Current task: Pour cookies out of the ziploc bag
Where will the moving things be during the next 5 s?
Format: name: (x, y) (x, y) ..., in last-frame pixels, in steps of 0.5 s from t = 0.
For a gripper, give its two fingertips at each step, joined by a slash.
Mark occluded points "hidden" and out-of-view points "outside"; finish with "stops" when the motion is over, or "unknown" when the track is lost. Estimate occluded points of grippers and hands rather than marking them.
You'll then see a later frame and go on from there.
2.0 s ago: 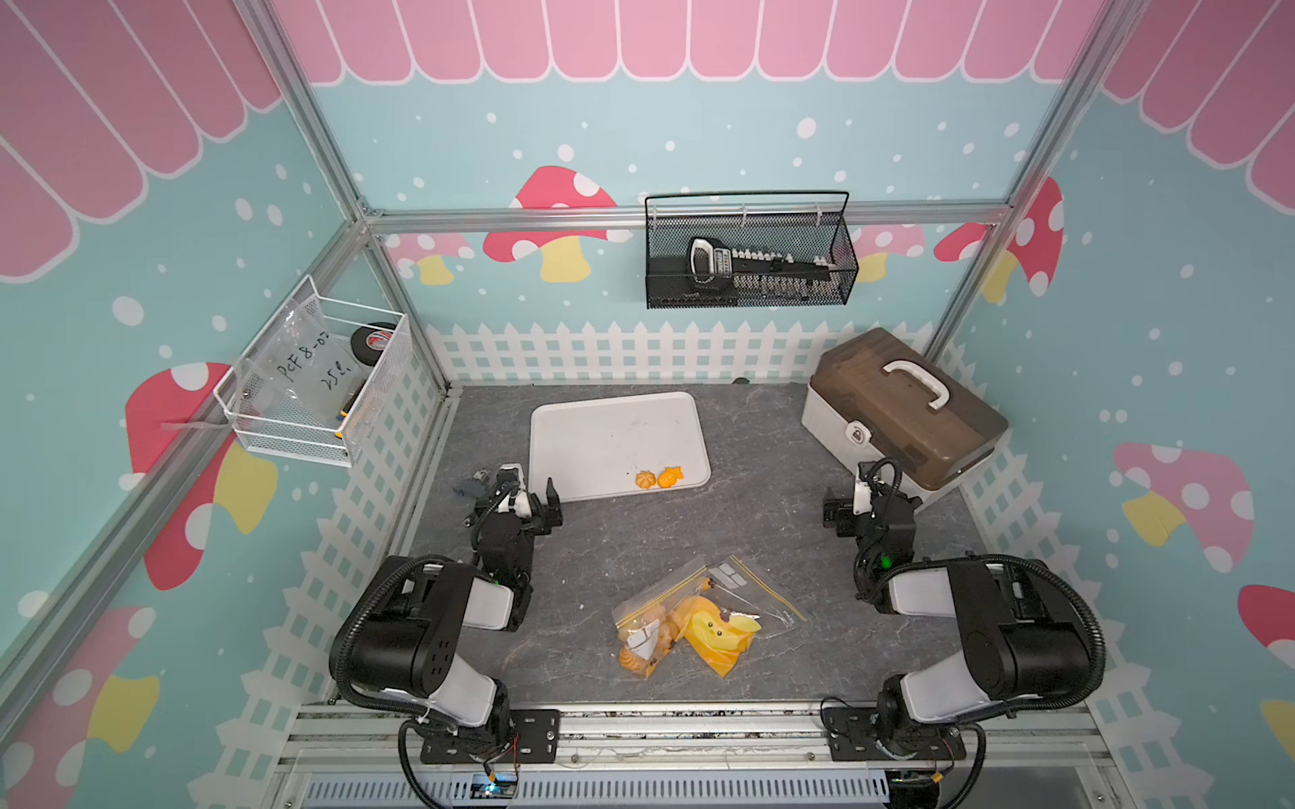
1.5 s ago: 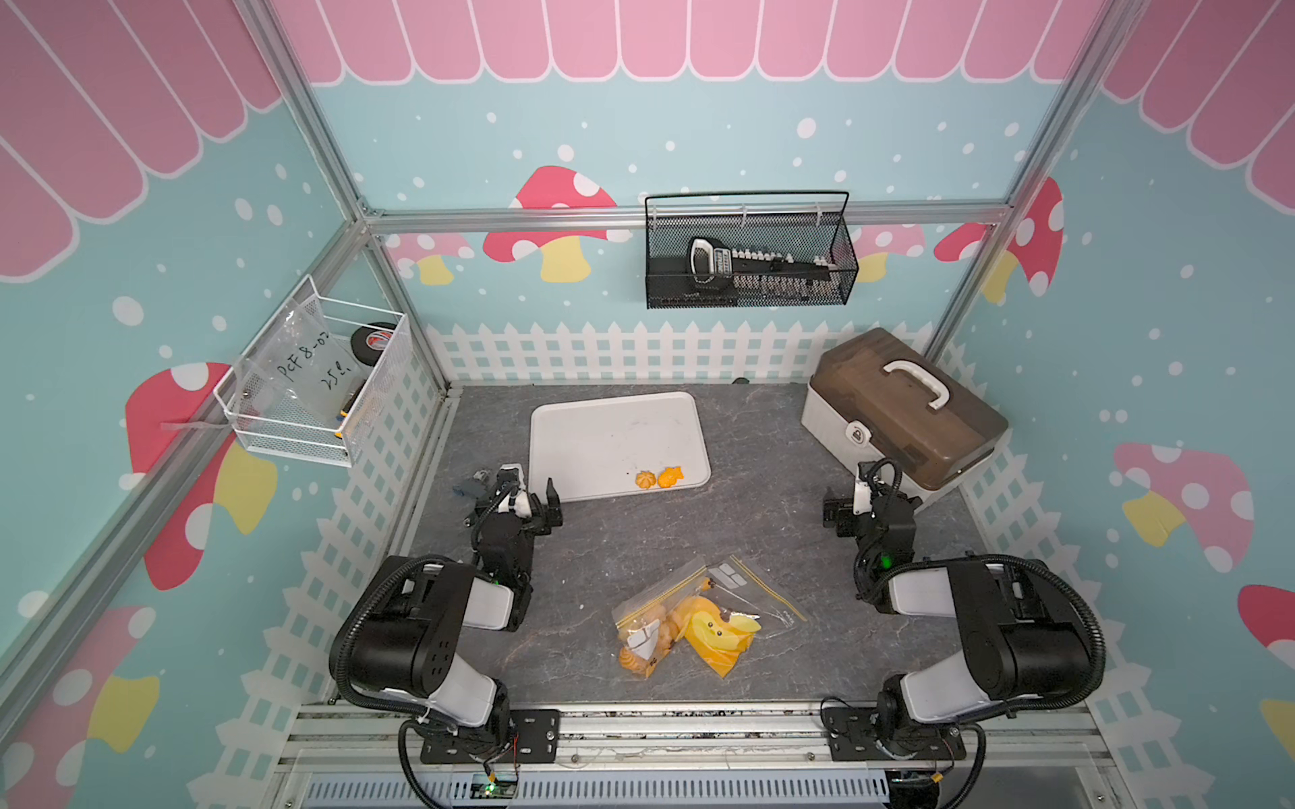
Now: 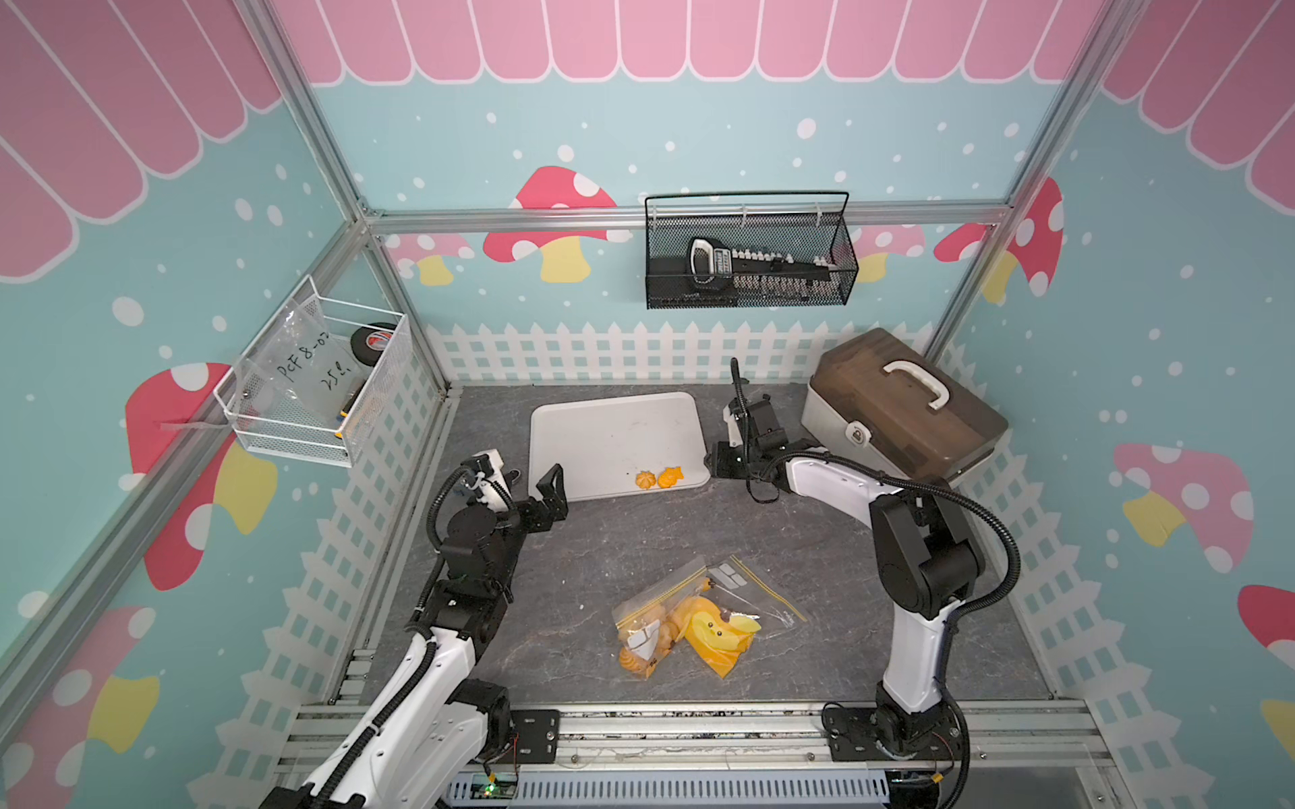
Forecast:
white tray: (619, 445) (625, 449) (631, 453) (637, 457) (669, 475) (689, 486) stops
round orange cookie: (645, 479) (652, 484) (658, 489) (664, 493) (699, 514) (720, 526) stops
oblong orange cookie: (670, 477) (676, 482) (682, 487) (688, 491) (725, 513) (747, 526) stops
robot's left gripper: (511, 475)/(558, 468) (511, 476)/(558, 468) (510, 476)/(557, 468) (509, 477)/(556, 468) (509, 477)/(556, 468) (512, 477)/(559, 469) (623, 485)/(651, 493) (660, 571)/(681, 580) stops
robot's right gripper: (707, 459)/(725, 460) (702, 456)/(718, 456) (710, 472)/(725, 472) (727, 489)/(738, 489) (763, 517)/(774, 516) (786, 527)/(807, 525) (767, 514)/(792, 509) (760, 528)/(782, 524) stops

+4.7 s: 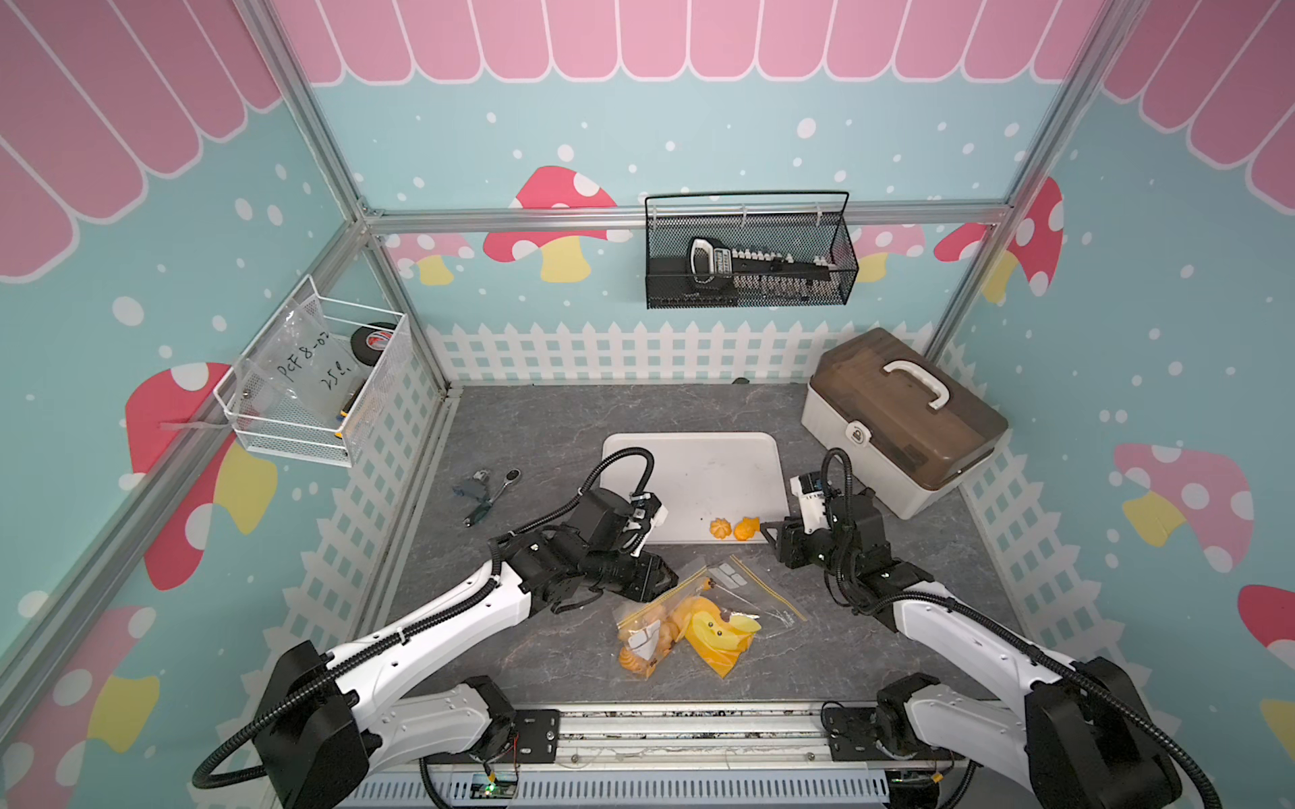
clear ziploc bag of cookies: (656, 621) (656, 621) (646, 605) (629, 578) (643, 576) (643, 576) (643, 578) (643, 580) (646, 585) stops
robot's left gripper: (664, 577)/(676, 581) (666, 580)/(671, 581) (651, 564)/(651, 564) (638, 537)/(638, 537) (639, 550)/(644, 551) (628, 540)/(641, 541) (650, 542)/(660, 542) (659, 534)/(663, 534) (662, 566)/(662, 566) stops
robot's right gripper: (761, 526)/(783, 522) (762, 526)/(783, 522) (762, 527)/(782, 523) (755, 523)/(774, 519) (728, 541)/(746, 534) (683, 542)/(703, 533) (682, 540)/(704, 532) (682, 540)/(704, 532) (682, 541)/(703, 533) (668, 568)/(688, 558) (665, 563)/(678, 557)

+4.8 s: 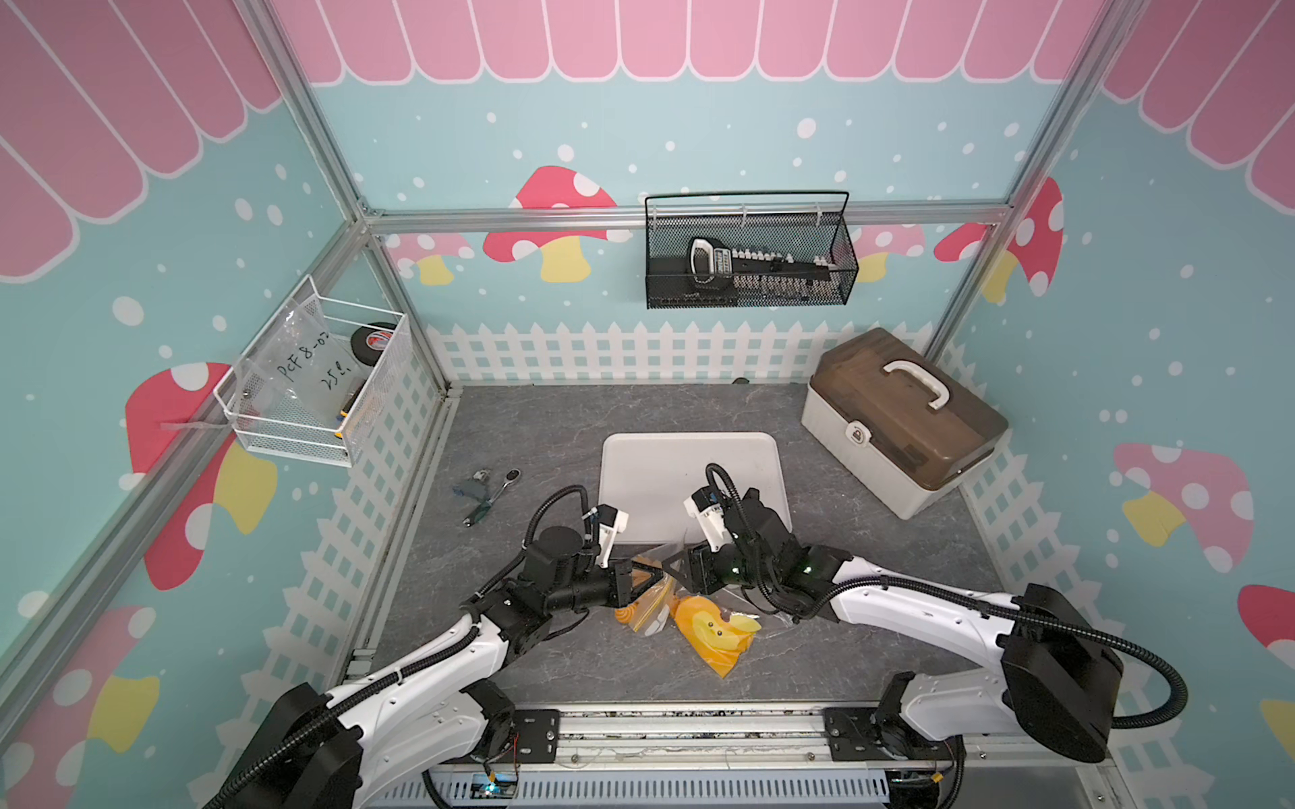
robot's left gripper: (661, 574)/(661, 574) (658, 575)/(661, 575) (662, 581)/(667, 581) (672, 582)/(672, 582) (668, 582)/(675, 584) (656, 560)/(662, 562) (663, 570)/(664, 570) (669, 587)/(669, 587) (683, 590)/(684, 590) stops
robot's right gripper: (663, 565)/(682, 556) (670, 563)/(675, 560) (668, 568)/(676, 563) (674, 561)/(694, 552) (670, 561)/(689, 554) (670, 559)/(689, 553) (671, 552)/(685, 549) (683, 576)/(689, 575) (689, 584)/(697, 581) stops

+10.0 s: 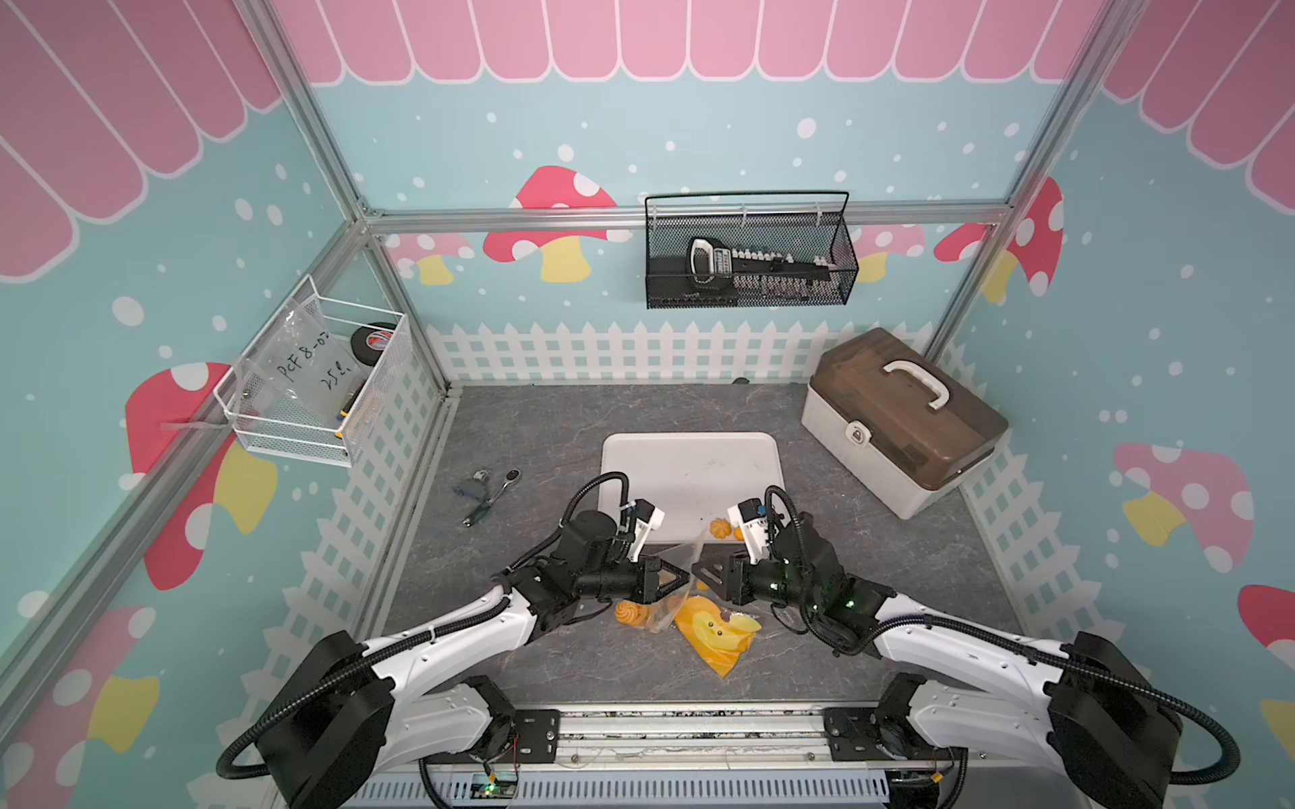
robot's right gripper: (693, 567)/(704, 564) (692, 569)/(695, 568) (694, 571)/(695, 570) (695, 573)/(696, 573) (696, 575)/(698, 574) (695, 572)/(696, 572) (694, 574)/(695, 573) (695, 574)/(696, 573) (693, 577)/(708, 572) (681, 584)/(692, 580) (685, 593)/(698, 587)

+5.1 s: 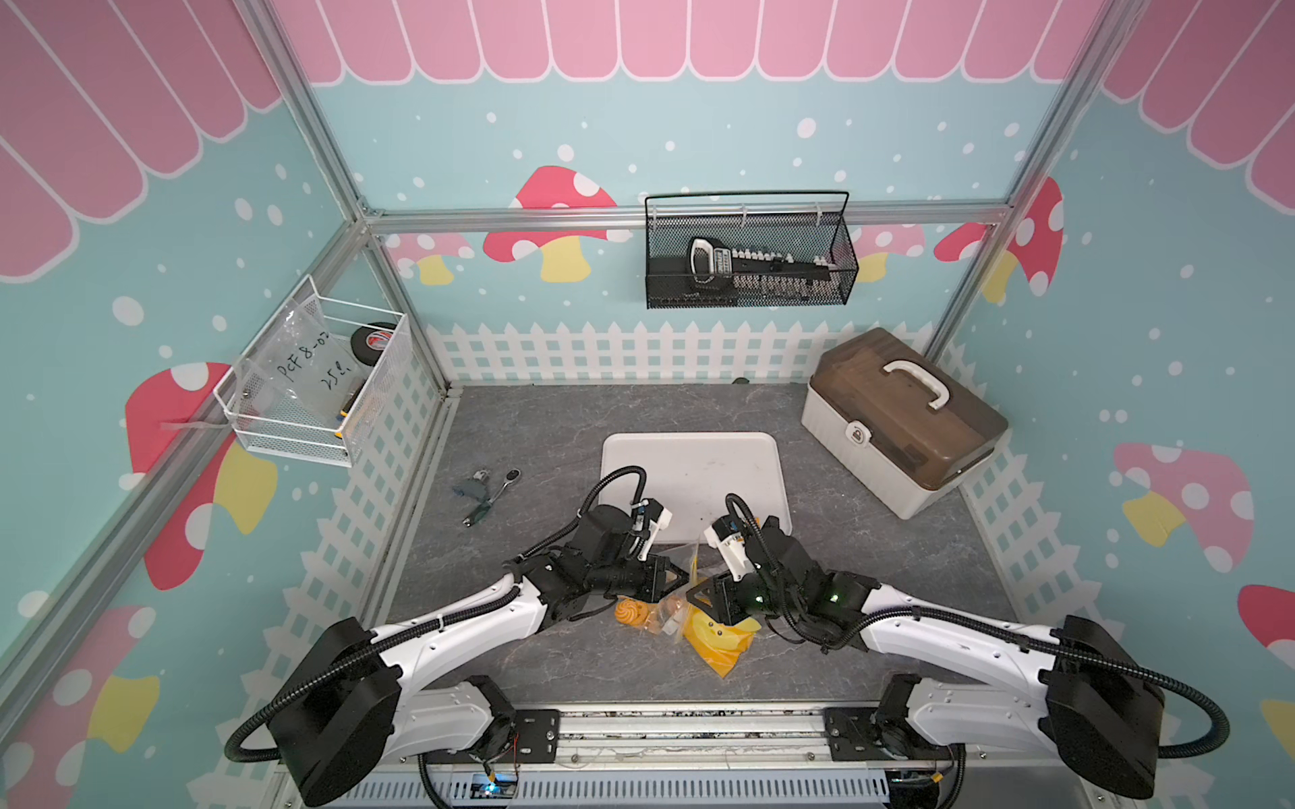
robot's left gripper: (687, 578)/(687, 578) (686, 578)/(686, 578) (681, 578)/(695, 581) (677, 578)/(692, 581) (681, 573)/(682, 573) (669, 572)/(669, 572) (657, 557)/(657, 557) (643, 557)/(643, 557) stops
robot's right gripper: (687, 595)/(700, 590) (700, 594)/(710, 590) (695, 584)/(697, 583) (690, 591)/(691, 590) (686, 591)/(688, 590) (702, 586)/(703, 586) (704, 547)/(706, 547) (708, 527)/(709, 527) (690, 538)/(703, 528) (653, 563)/(667, 544) (650, 581)/(660, 568)

